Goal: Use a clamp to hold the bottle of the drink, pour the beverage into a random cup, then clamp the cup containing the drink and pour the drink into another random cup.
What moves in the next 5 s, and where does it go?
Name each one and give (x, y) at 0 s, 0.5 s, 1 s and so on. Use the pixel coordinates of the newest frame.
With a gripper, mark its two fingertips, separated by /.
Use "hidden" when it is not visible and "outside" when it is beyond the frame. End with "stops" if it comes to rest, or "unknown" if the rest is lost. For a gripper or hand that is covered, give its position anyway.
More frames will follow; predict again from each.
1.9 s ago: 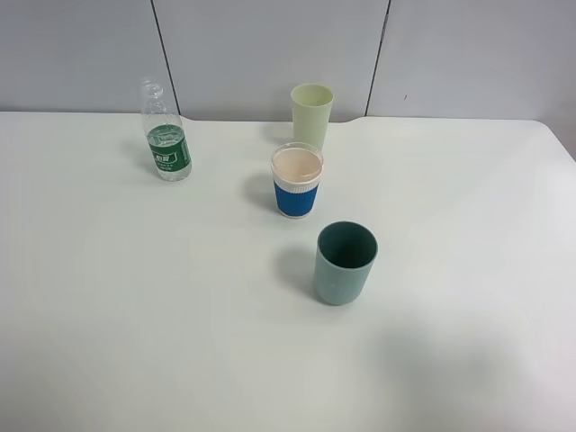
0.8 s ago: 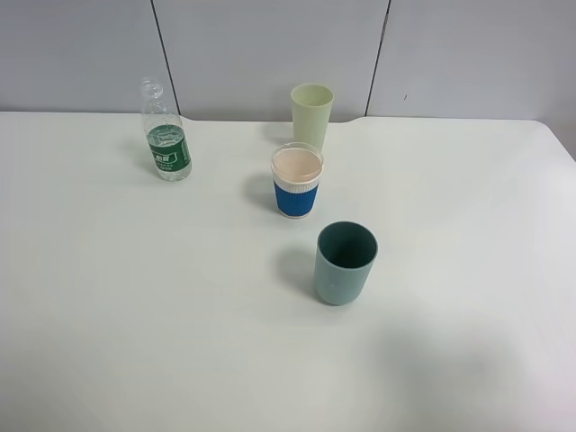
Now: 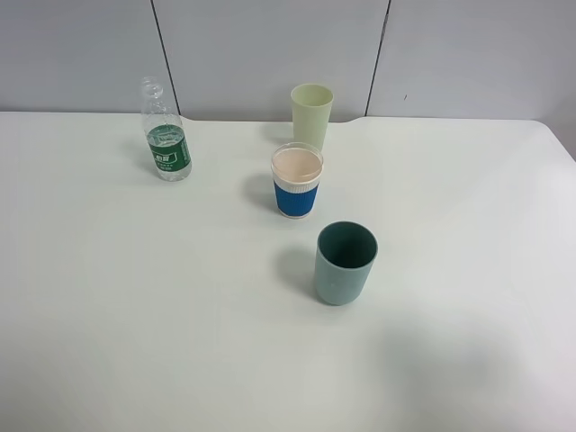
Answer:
left gripper: outside outside outside outside outside outside outside (47, 196)/(2, 196) (106, 184)/(51, 181) (143, 176)/(88, 165) (162, 170)/(106, 154)

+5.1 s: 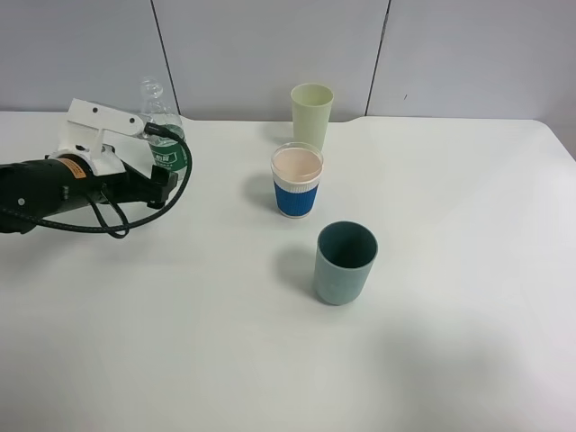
clear plastic bottle with green label: (166, 134) (166, 134) (166, 134) (166, 134) (166, 134) (169, 128) (177, 124) (192, 124) (214, 137) (216, 131) (220, 133)
left gripper: (166, 169)/(110, 151) (182, 156)/(121, 144) (200, 154)/(137, 139) (203, 137)/(139, 126) (198, 146)/(140, 133) (190, 140)/(149, 130) (191, 138)/(160, 126) (204, 141)/(175, 123) (221, 158)/(197, 129) (223, 151)/(199, 123) (223, 153)/(205, 121)

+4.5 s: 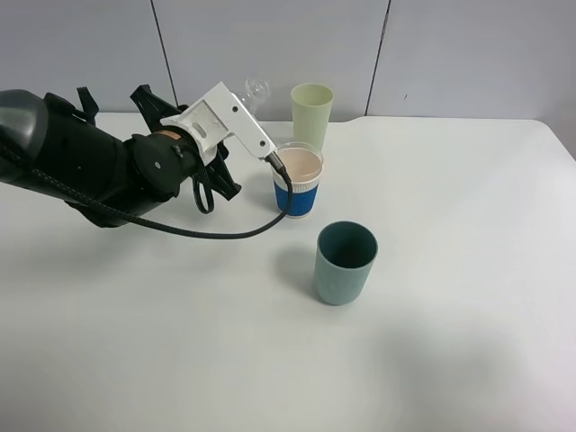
clear plastic bottle with green label: (216, 131) (220, 133) (224, 135) (226, 134) (227, 130) (228, 126) (228, 121) (229, 117) (229, 115) stops
left gripper: (223, 151)/(199, 123) (223, 153)/(205, 121) (223, 154)/(211, 118) (222, 153)/(215, 114) (221, 148)/(217, 108) (219, 143)/(219, 102) (218, 139)/(222, 98) (217, 134)/(222, 93) (216, 132)/(222, 92) (215, 130)/(223, 91) (213, 128)/(227, 91)

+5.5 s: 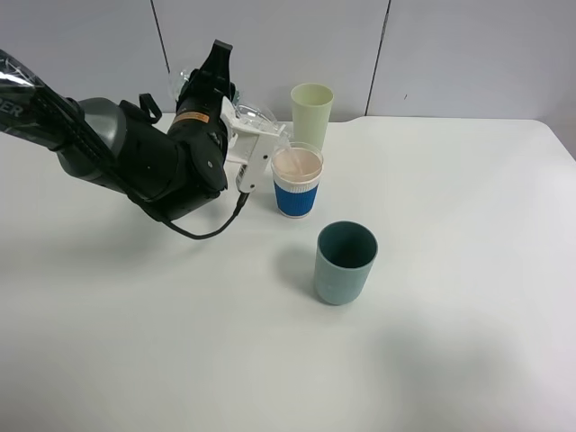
clear plastic bottle with green label: (230, 107) (238, 95) (240, 94) (242, 92) (245, 91) (205, 58) (148, 42) (104, 49) (129, 93) (139, 111) (144, 134)
left gripper: (214, 124)/(232, 87) (219, 110)/(244, 80) (222, 109)/(242, 76) (225, 109)/(240, 73) (228, 108)/(239, 69) (211, 79)/(192, 47) (169, 59)/(128, 43) (129, 64)/(82, 56) (152, 107)/(112, 98) (161, 126)/(123, 116) (164, 146)/(129, 137)

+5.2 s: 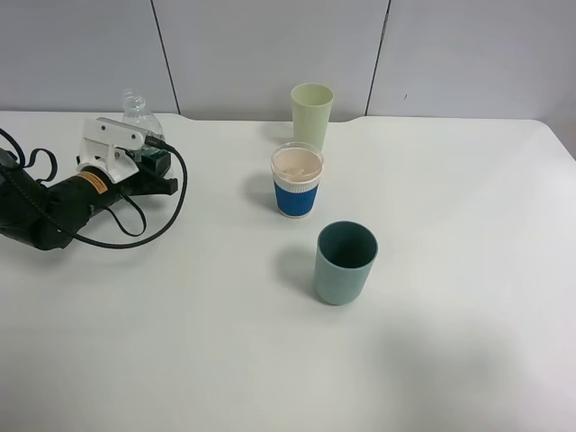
left gripper: (166, 156)/(131, 147) (174, 159)/(119, 145) (154, 147)/(89, 137) (130, 134)/(56, 127) (88, 99)/(24, 98) (31, 43)/(0, 47) outside outside outside outside outside

